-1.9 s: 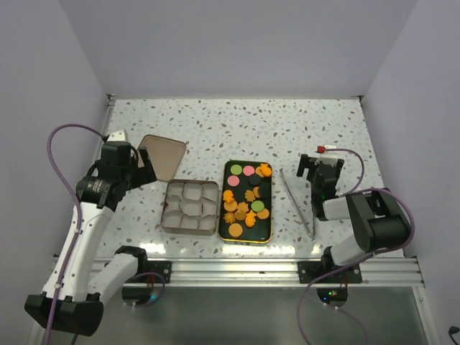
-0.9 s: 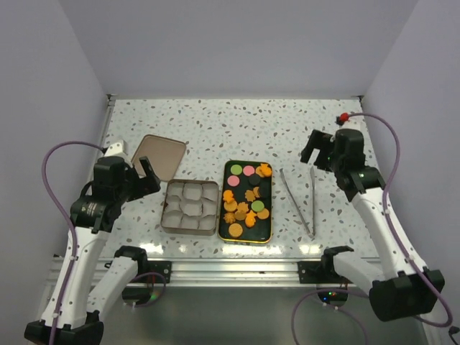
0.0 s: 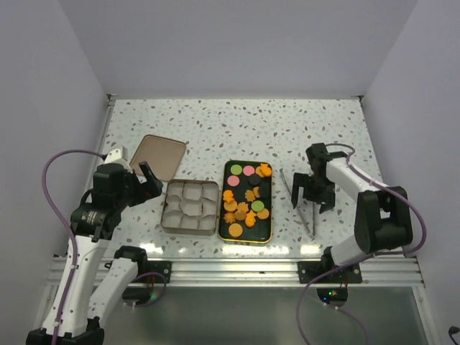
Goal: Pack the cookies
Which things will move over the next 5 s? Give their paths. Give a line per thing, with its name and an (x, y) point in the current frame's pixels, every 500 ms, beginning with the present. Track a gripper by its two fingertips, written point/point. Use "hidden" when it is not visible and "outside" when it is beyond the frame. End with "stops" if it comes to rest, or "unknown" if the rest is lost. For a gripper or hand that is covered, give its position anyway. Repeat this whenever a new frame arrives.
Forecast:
metal tongs: (304, 203) (305, 201) (294, 196) (283, 191) (270, 191) (263, 200) (260, 203) (258, 207) (259, 206) (237, 182) (214, 185)
orange flower cookie: (250, 196) (250, 196) (250, 196) (250, 196) (250, 196) (250, 196) (249, 196) (246, 196) (249, 195) (221, 174) (200, 182)
robot's left gripper: (137, 192)/(161, 183) (139, 195)/(163, 187) (139, 196)/(163, 187) (138, 195)/(162, 187) (130, 187)/(155, 179) (127, 187)/(153, 179) (127, 187)/(153, 179) (127, 187)/(153, 179) (127, 187)/(153, 179) (125, 183)/(152, 175) (123, 185)/(150, 176)
robot's right gripper: (294, 207)/(319, 212) (295, 210)/(314, 213) (305, 186)/(316, 188) (289, 188)/(301, 189) (266, 200)/(278, 199) (260, 206)/(272, 205) (259, 211)/(271, 209) (256, 215)/(268, 213) (257, 212)/(266, 210) (237, 187)/(246, 185) (194, 204)/(202, 201)

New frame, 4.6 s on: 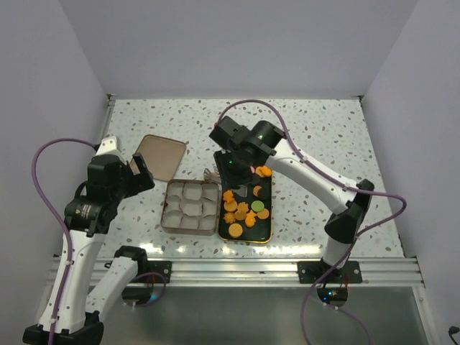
metal tongs: (226, 183) (211, 185) (196, 188) (186, 188) (223, 173) (231, 179) (238, 185) (244, 191) (243, 191) (232, 181) (213, 168)
orange flower cookie: (210, 175) (197, 184) (185, 192) (173, 200) stops
pink round cookie: hidden hidden hidden (233, 180) (233, 180) hidden hidden hidden hidden hidden (200, 162)
robot's right gripper: (225, 190)/(233, 187) (191, 204)/(200, 201) (184, 201)/(195, 197) (184, 196)/(198, 191) (220, 181)/(235, 177) (239, 188)/(254, 184) (243, 193)/(256, 189) (240, 196)/(252, 192) (240, 197)/(249, 194) (240, 188)/(248, 186) (210, 175)/(219, 173)

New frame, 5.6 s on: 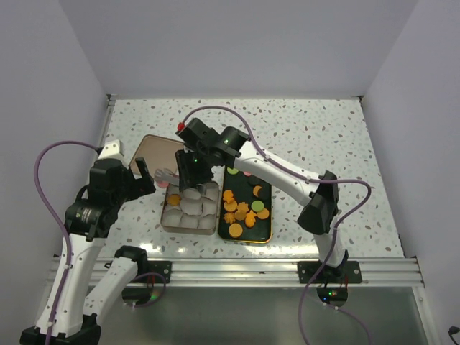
metal tongs: (180, 182) (186, 184) (188, 183) (213, 163) (241, 178) (246, 194) (244, 198) (246, 199) (247, 197) (236, 175) (212, 187)
pink round cookie: (162, 183) (171, 185) (179, 188) stops
orange fish cookie: (228, 196) (228, 196) (228, 196) (228, 196) (228, 196) (228, 196) (228, 196) (231, 193) (233, 188) (220, 159) (200, 174)
robot's right gripper: (182, 189)/(190, 187) (187, 192)/(196, 190) (187, 191)/(201, 187) (202, 172)/(216, 170) (242, 181)/(256, 179) (247, 203)/(260, 202) (241, 203)/(254, 203) (242, 209)/(251, 209) (245, 203)/(252, 203) (233, 181)/(240, 181) (206, 200)/(213, 198)

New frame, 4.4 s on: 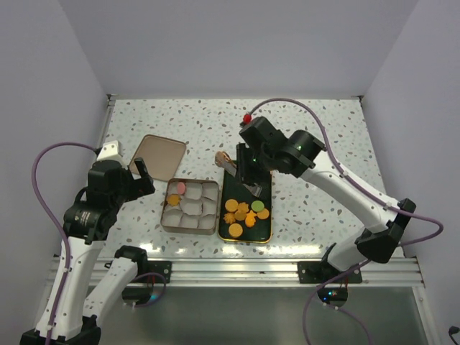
metal tongs: (239, 174) (215, 186) (201, 194) (201, 196) (216, 176) (242, 168) (242, 173) (240, 178) (238, 174) (232, 167) (217, 185)
orange fish cookie: (222, 157) (202, 172) (191, 184) (195, 192) stops
green round cookie: hidden hidden hidden hidden hidden (233, 169) (233, 169) hidden hidden (223, 159) (204, 175)
robot's left gripper: (124, 186)/(152, 179) (124, 187)/(152, 179) (113, 184)/(142, 176) (113, 184)/(142, 176) (115, 182)/(144, 175) (116, 181)/(146, 175) stops
robot's right gripper: (236, 181)/(243, 181) (207, 200)/(213, 198) (204, 200)/(210, 198) (201, 200)/(213, 196) (215, 181)/(228, 178) (243, 177)/(255, 175) (239, 183)/(251, 180) (239, 187)/(250, 184) (239, 185)/(248, 183) (233, 171)/(242, 170) (215, 191)/(224, 188)

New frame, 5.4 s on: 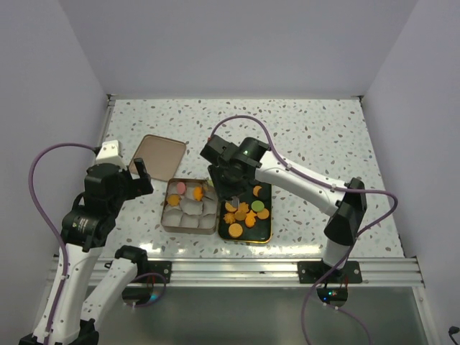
metal tongs: (221, 193) (220, 194) (228, 178) (255, 166) (257, 174) (256, 180) (255, 180) (253, 179) (236, 166) (210, 199) (205, 213)
pink round cookie: hidden hidden hidden (249, 170) (249, 170) hidden hidden hidden (227, 154) (197, 185) (193, 199)
robot's right gripper: (221, 199)/(230, 197) (218, 199)/(231, 195) (229, 182)/(242, 178) (254, 174)/(267, 172) (254, 181)/(266, 178) (253, 186)/(265, 183) (250, 185)/(262, 183) (252, 183)/(260, 182) (235, 173)/(243, 172) (210, 207)/(218, 204) (206, 220)/(214, 216)

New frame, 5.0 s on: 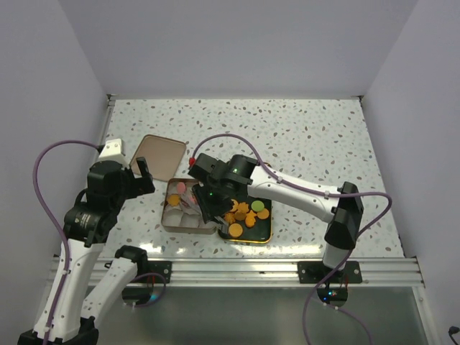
metal tongs: (205, 213) (205, 214) (208, 209) (217, 193) (259, 182) (260, 185) (259, 186) (246, 174) (226, 187) (221, 203) (226, 206)
black round cookie: hidden hidden hidden hidden hidden hidden hidden (231, 162) (214, 180) (207, 195) (211, 197)
robot's right gripper: (206, 220)/(214, 216) (207, 222)/(215, 218) (205, 221)/(218, 215) (214, 199)/(227, 194) (256, 187)/(270, 184) (257, 191)/(271, 189) (256, 194)/(267, 192) (247, 182)/(256, 180) (220, 190)/(229, 188) (224, 210)/(232, 207) (227, 214)/(237, 211)

